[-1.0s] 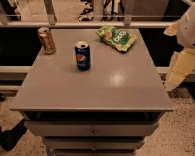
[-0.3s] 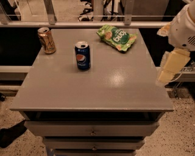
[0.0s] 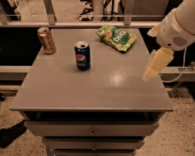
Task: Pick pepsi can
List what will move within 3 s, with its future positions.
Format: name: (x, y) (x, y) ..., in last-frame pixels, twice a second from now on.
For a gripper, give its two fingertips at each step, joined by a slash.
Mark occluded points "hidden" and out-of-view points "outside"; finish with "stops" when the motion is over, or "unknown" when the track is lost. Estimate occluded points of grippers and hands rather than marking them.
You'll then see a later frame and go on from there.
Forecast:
blue pepsi can: (83, 56) (83, 56) (83, 56) (83, 56) (83, 56) (79, 55) (80, 51)
robot gripper: (146, 79)/(148, 33) (119, 73)/(127, 37) (97, 71)/(109, 41) (87, 70)/(99, 43) (74, 71)/(86, 46) (67, 64)/(75, 49) (67, 57)/(73, 46)

